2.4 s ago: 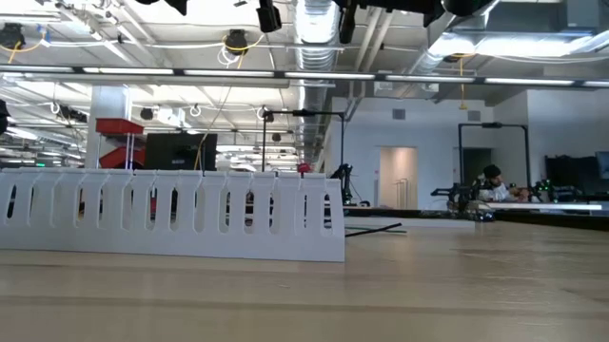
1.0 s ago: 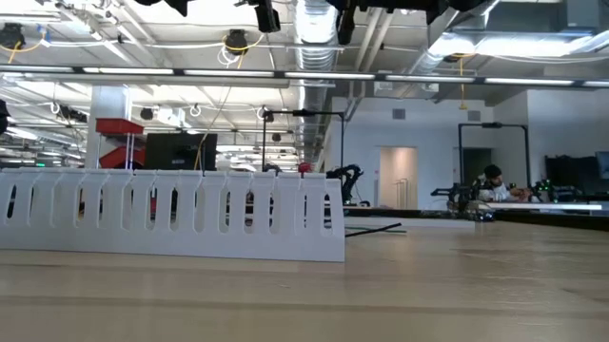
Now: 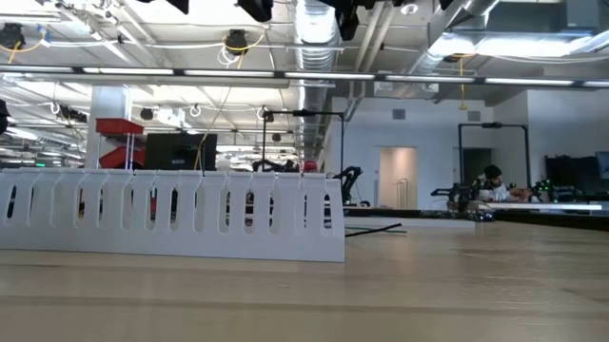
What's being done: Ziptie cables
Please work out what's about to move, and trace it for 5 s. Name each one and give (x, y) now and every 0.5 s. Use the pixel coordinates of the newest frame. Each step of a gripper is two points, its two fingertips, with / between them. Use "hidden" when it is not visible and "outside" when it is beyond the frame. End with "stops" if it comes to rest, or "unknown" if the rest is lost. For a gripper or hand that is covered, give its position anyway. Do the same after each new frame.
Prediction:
black zip tie: hidden hidden hidden hidden hidden (313, 0) (320, 1) (324, 2) (322, 4) (326, 6) (322, 1)

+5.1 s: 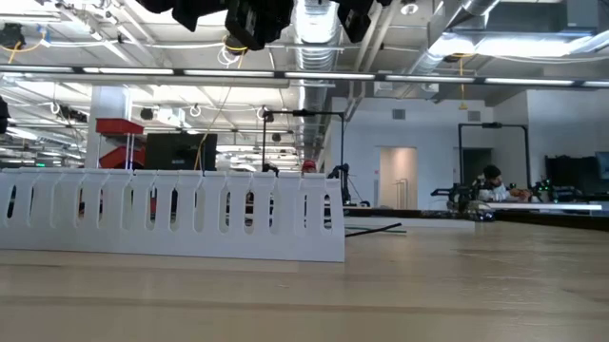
black zip tie: (321, 0) (320, 1) (319, 2) (318, 2) (317, 4) (317, 6) (319, 6) (320, 6) hidden (320, 34) (290, 66)
left gripper: outside (290, 25)/(289, 2) (298, 18)/(295, 1) (308, 10)/(303, 0) (314, 8)/(308, 0) (316, 10)/(310, 0) (325, 10)/(323, 1) (325, 6)/(324, 2) (326, 5)/(325, 1) (328, 12)/(327, 8) (307, 40)/(306, 37)
right gripper: outside outside outside (303, 3)/(304, 0) (303, 4)/(304, 1) (303, 6)/(304, 2) (303, 7)/(304, 3) (303, 8)/(304, 3) (308, 32)/(307, 18) (323, 55)/(322, 33) (348, 102)/(344, 82)

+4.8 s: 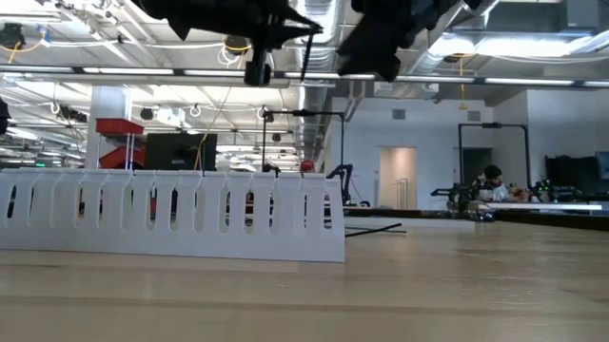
black zip tie: (307, 55) (264, 83) (206, 99) (191, 91) (177, 83) (167, 78) (165, 79) (165, 78) (155, 68) (161, 65) (166, 64)
bundle of coloured cables: (281, 229) (281, 229) (281, 229) (281, 229) (281, 229) (281, 229) (284, 229) (308, 228) (366, 233) (399, 236) (419, 238)
left gripper: (323, 31)/(322, 28) (283, 54)/(282, 50) (213, 71)/(213, 67) (196, 65)/(196, 61) (179, 58)/(179, 54) (169, 54)/(168, 50) (170, 54)/(169, 51) (170, 54)/(169, 50) (170, 49)/(169, 45) (169, 44)/(169, 41) (168, 42)/(168, 39)
right gripper: (339, 74)/(337, 52) (361, 143)/(354, 126) (304, 124)/(292, 112) (256, 159)/(245, 148) (209, 194)/(197, 183) (181, 217)/(171, 208) (189, 221)/(184, 217) (234, 222)/(231, 219) (288, 220)/(284, 217) (299, 193)/(293, 188) (329, 126)/(322, 120)

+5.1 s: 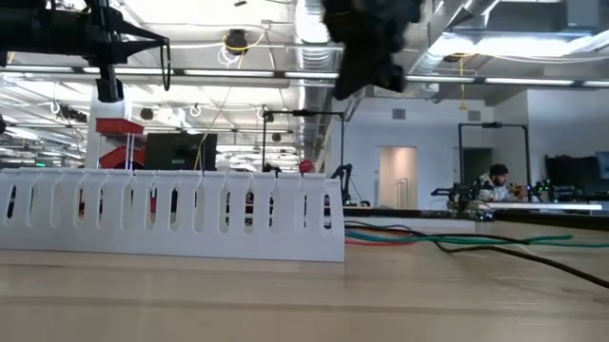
black zip tie: (166, 65) (171, 75) (169, 84) (168, 84) (169, 94) (172, 117) (175, 140) (196, 142) (209, 140) (217, 148) (226, 157)
bundle of coloured cables: (419, 238) (419, 238) (419, 238) (419, 238) (416, 237) (410, 232) (404, 227) (399, 228) (398, 230) stops
left gripper: (168, 43)/(168, 39) (172, 52)/(171, 48) (170, 59)/(170, 55) (170, 60)/(170, 56) (172, 70)/(172, 66) (179, 94)/(179, 90) (185, 117)/(185, 113) (205, 117)/(205, 113) (225, 113)/(225, 109) (232, 122)/(232, 118) (239, 132)/(239, 128)
right gripper: (341, 100)/(334, 95) (319, 140)/(313, 134) (254, 158)/(244, 143) (246, 197)/(235, 184) (243, 210)/(232, 199) (247, 183)/(239, 176) (251, 156)/(246, 152) (241, 145)/(236, 141) (236, 145)/(231, 141) (240, 152)/(236, 148) (241, 155)/(235, 149)

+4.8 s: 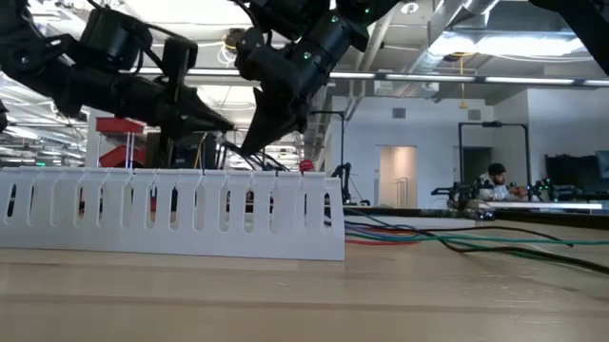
black zip tie: (222, 155) (232, 160) (241, 166) (246, 178) (249, 195) hidden hidden hidden hidden hidden hidden
left gripper: (234, 129)/(234, 125) (246, 137)/(246, 133) (255, 143)/(255, 139) (259, 156)/(260, 152) (266, 179)/(268, 175) (260, 187)/(262, 183) (255, 193)/(258, 189) (255, 194)/(258, 190) (255, 195)/(258, 191) (254, 195)/(257, 191) (243, 197)/(251, 191)
right gripper: (245, 158)/(240, 153) (235, 150)/(229, 142) (238, 146)/(231, 134) (251, 145)/(243, 128) (205, 133)/(195, 119) (204, 165)/(193, 150) (203, 192)/(192, 176) (207, 202)/(197, 189) (214, 212)/(205, 202) (218, 199)/(209, 190) (236, 176)/(227, 165)

